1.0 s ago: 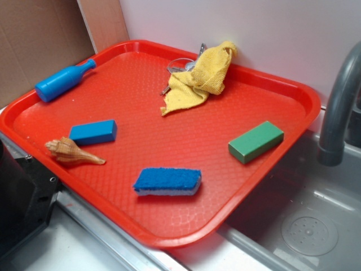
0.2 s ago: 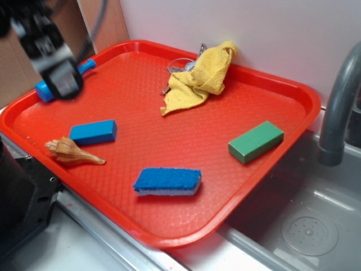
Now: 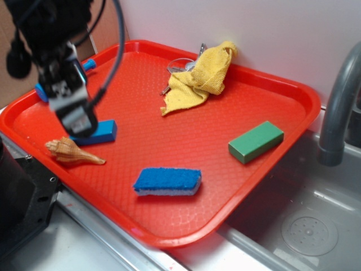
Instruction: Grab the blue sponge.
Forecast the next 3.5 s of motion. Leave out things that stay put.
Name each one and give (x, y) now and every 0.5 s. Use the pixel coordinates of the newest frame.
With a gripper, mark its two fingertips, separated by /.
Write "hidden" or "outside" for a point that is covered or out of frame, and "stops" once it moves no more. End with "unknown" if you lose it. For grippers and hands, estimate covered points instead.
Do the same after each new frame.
blue sponge: (168, 181) (168, 181) (168, 181) (168, 181) (159, 183) (149, 185) (105, 119) (63, 53)
robot's right gripper: (92, 104)/(99, 135) (140, 154)/(139, 192) (142, 182)/(135, 228) (142, 183)/(135, 229) (172, 171)/(169, 213) (177, 196)/(173, 231) (103, 126)/(106, 148) (79, 57)/(98, 67)

